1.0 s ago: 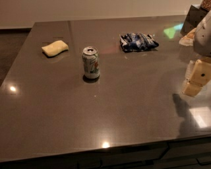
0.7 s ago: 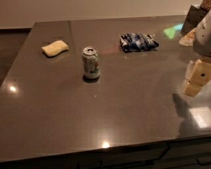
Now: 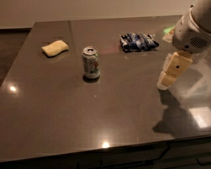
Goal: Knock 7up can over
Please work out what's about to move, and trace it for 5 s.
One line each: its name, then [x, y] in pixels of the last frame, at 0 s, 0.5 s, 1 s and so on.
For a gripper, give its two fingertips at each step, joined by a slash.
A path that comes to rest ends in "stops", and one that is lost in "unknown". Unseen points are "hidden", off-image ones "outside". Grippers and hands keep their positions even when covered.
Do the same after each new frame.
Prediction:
white 7up can: [91, 63] [91, 63] [91, 63] [91, 63] [91, 63] [91, 63] [89, 64] [93, 61] [101, 59] [105, 62] [105, 66]
robot gripper: [162, 88]/[162, 73] [135, 80]/[137, 65] [111, 73]/[115, 58] [100, 72]/[105, 57] [91, 73]/[98, 59] [86, 73]/[92, 60] [84, 68]/[89, 63] [88, 65]/[92, 60] [97, 64]/[100, 58] [100, 68]/[103, 61] [102, 71]/[104, 64]

